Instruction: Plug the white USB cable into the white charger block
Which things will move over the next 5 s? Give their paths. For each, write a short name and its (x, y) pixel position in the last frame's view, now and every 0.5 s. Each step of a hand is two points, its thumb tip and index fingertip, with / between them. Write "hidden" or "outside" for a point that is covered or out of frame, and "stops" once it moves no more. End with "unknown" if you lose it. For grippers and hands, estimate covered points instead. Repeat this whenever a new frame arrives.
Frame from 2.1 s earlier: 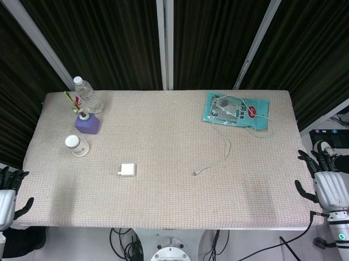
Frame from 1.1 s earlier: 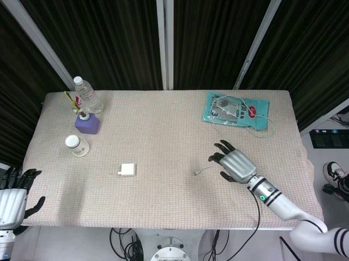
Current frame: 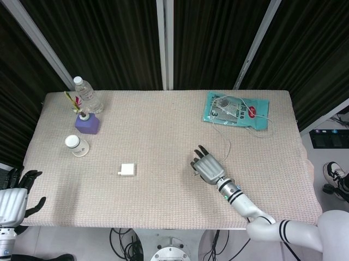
white charger block: (128, 170) (128, 170) (128, 170) (128, 170) (128, 170) (128, 170) (128, 170) (128, 169) (127, 169) (127, 166) (134, 158)
white USB cable: (234, 128) (234, 128) (234, 128) (235, 128) (236, 127) (238, 123) (239, 122) (239, 122) (239, 122) (239, 123) (235, 123)
left robot hand: (45, 198)/(41, 172) (45, 197)/(41, 172) (44, 198)/(41, 173) (52, 194)/(51, 169) (72, 185)/(75, 160) (111, 181)/(118, 160) (127, 177)/(131, 159) (128, 176)/(129, 161) (129, 175)/(130, 161) (127, 173)/(130, 159) (136, 165)/(137, 150)
right robot hand: (197, 174)/(192, 166) (198, 174)/(193, 166) (197, 173)/(193, 167) (199, 170)/(195, 165) (203, 164)/(200, 159) (217, 150)/(214, 145) (224, 147)/(221, 142) (224, 148)/(222, 143) (224, 148)/(222, 143) (224, 149)/(222, 144) (210, 151)/(208, 146)

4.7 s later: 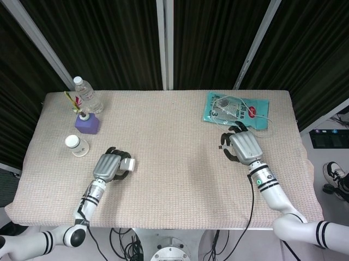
white charger block: (127, 164) (139, 153) (151, 148) (154, 148) stops
white USB cable: (239, 123) (233, 123) (227, 123) (224, 124) stops
left robot hand: (128, 171)/(130, 157) (141, 161)/(142, 146) (153, 156)/(153, 140) (156, 156)/(156, 140) (158, 156)/(158, 140) stops
right robot hand: (225, 150)/(222, 144) (201, 152)/(198, 147) (180, 152)/(177, 146) (172, 152)/(170, 146) (169, 151)/(167, 146) (168, 151)/(166, 146) stops

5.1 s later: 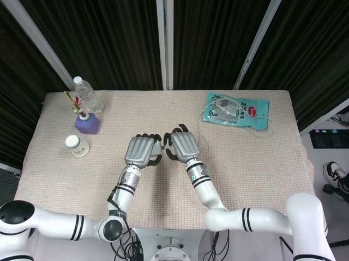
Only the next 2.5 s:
white charger block: (155, 148) (154, 147) (154, 147) (150, 149) (141, 154) (143, 156)
white USB cable: (222, 124) (222, 124) (221, 124) (220, 125) (216, 128) (216, 130)
left robot hand: (160, 156)/(160, 140) (159, 155)/(159, 139) (159, 155)/(159, 139) (154, 156)/(154, 140) (138, 158)/(141, 142) (121, 153)/(123, 126)
right robot hand: (167, 150)/(165, 145) (166, 150)/(164, 145) (165, 150)/(162, 145) (175, 158)/(170, 121) (212, 151)/(210, 114) (242, 152)/(242, 117)

